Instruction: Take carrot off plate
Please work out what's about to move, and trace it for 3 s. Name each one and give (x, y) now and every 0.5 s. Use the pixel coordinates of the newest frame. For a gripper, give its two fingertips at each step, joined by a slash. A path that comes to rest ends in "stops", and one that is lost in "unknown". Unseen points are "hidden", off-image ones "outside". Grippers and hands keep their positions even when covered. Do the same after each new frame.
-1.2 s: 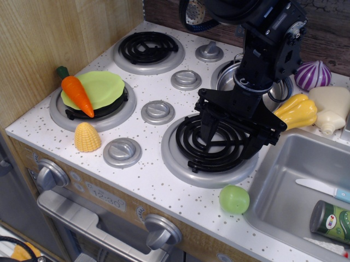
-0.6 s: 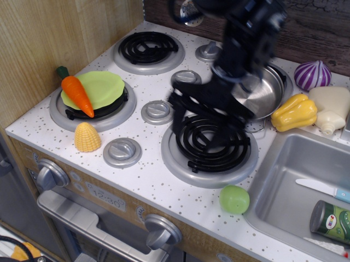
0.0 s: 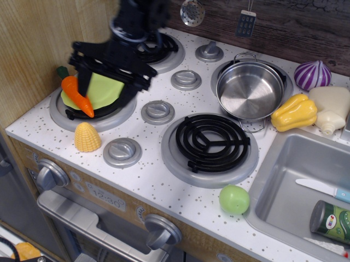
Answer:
orange toy carrot: (76, 93) (77, 92) (80, 91) (84, 89) (87, 87) (147, 91) (166, 93)
black robot gripper: (83, 96)/(121, 107) (57, 86)/(92, 99) (63, 90)/(92, 101) (68, 93)/(93, 102) (73, 97)/(93, 104) (130, 100)/(151, 108) (150, 104)/(171, 111)

